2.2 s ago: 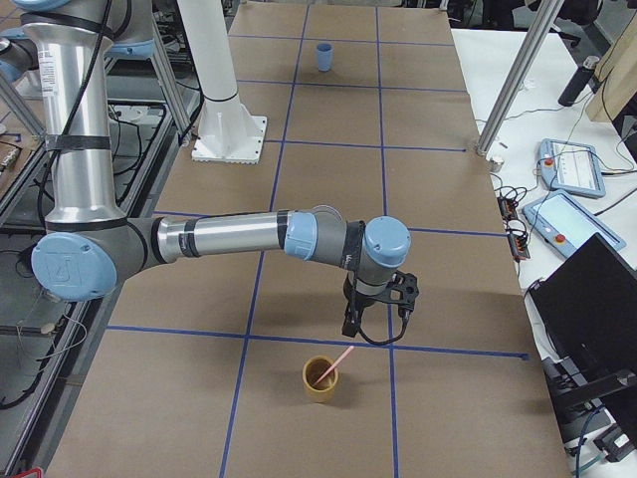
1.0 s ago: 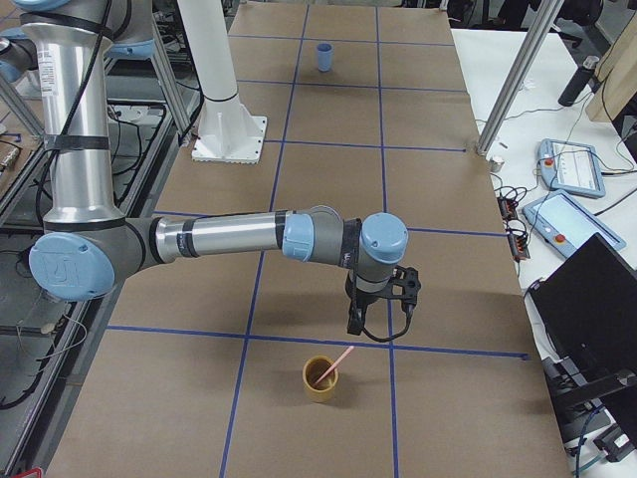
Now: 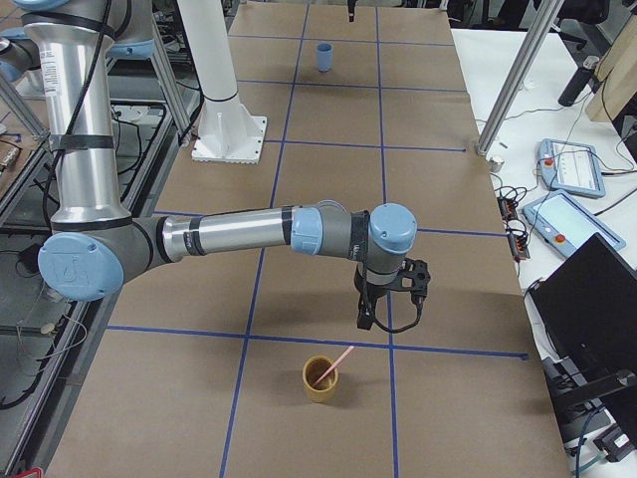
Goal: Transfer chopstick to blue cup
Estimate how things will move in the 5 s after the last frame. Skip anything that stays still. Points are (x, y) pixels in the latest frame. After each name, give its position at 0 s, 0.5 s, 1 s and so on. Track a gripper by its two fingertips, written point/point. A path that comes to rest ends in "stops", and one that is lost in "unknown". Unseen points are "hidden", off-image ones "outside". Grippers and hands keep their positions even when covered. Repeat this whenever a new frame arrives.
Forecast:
blue cup: (323, 57) (323, 57) (324, 56) (325, 55) (325, 54) (337, 63) (357, 79) (374, 94) (370, 107) (366, 120) (362, 132)
robot's left gripper: (346, 24)/(345, 29) (336, 39)/(335, 44) (331, 42)/(329, 47) (328, 46)/(326, 51) (327, 50)/(327, 51) (333, 47)/(333, 47) (365, 59)/(365, 60) (374, 96)/(374, 97) (368, 118)/(368, 119) (363, 122)/(363, 123) (364, 110)/(367, 120)

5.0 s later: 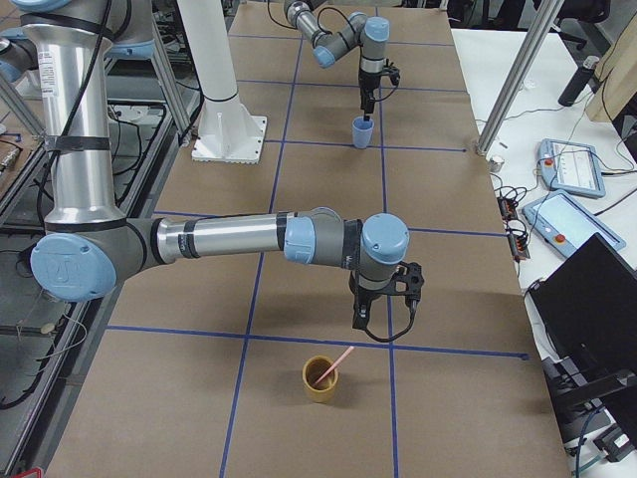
robot's left gripper: (364, 112)/(366, 121) (373, 91)/(377, 101) (374, 88)/(378, 98) (372, 88)/(377, 98) (371, 88)/(375, 97) stops
robot's right gripper: (362, 287)/(358, 322) (354, 302)/(353, 339) (332, 334)/(335, 373) (340, 353)/(348, 392) (345, 346)/(356, 384) (345, 338)/(356, 373) (345, 345)/(352, 366) (338, 349)/(343, 366) (339, 349)/(345, 366) (341, 351)/(346, 366) (343, 355)/(346, 361)

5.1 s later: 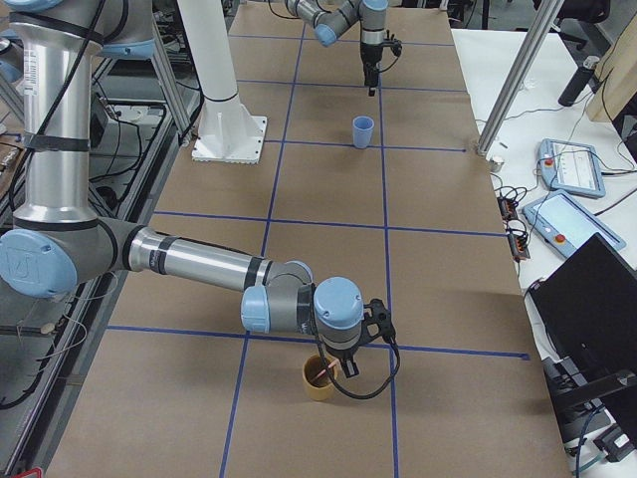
pink chopstick: (332, 364) (344, 356) (355, 347) (366, 339) (392, 307) (417, 252) (432, 161) (420, 120) (406, 112) (391, 104) (382, 104)
robot's left gripper: (367, 88)/(371, 97) (367, 88)/(371, 97) (367, 88)/(371, 97) (367, 87)/(370, 97) (366, 87)/(370, 97) (369, 83)/(373, 92) (382, 68)/(384, 78) (387, 58)/(388, 67) (389, 49)/(389, 59) (391, 40)/(391, 49) (393, 37)/(393, 46)
robot's right gripper: (344, 356)/(346, 360) (348, 361)/(349, 364) (358, 349)/(359, 352) (378, 328)/(379, 332) (408, 297)/(410, 300) (449, 219)/(451, 222) (455, 138)/(455, 141) (436, 97)/(436, 99) (413, 83)/(413, 85) (404, 85)/(404, 87) (398, 86)/(398, 87)

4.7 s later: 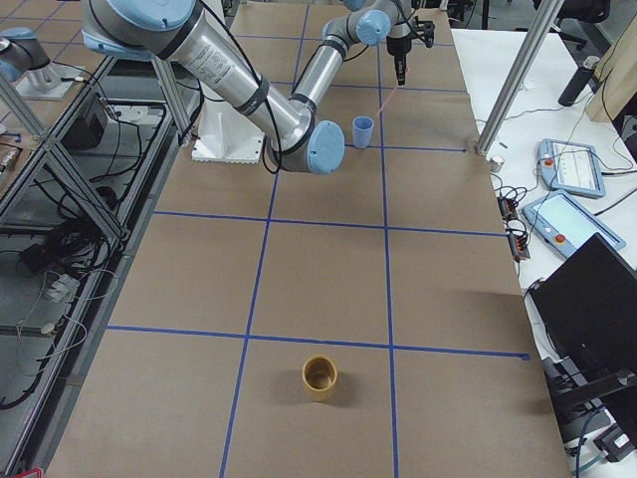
pink chopstick: (386, 102) (380, 106) (376, 110) (377, 112) stops
robot's left gripper: (392, 38)/(392, 47) (393, 36)/(393, 45) (394, 36)/(393, 45) (393, 37)/(393, 46) (393, 37)/(393, 47) (395, 35)/(394, 44) (398, 20)/(396, 28) outside/(385, 7) outside outside outside
robot's right gripper: (401, 85)/(401, 86) (396, 87)/(396, 89) (388, 96)/(388, 97) (380, 105)/(380, 107) (377, 103)/(378, 109) (388, 94)/(389, 111) (397, 141)/(399, 163) (381, 228)/(389, 257) (363, 277)/(367, 312) (342, 313)/(341, 349) (340, 321)/(339, 357)

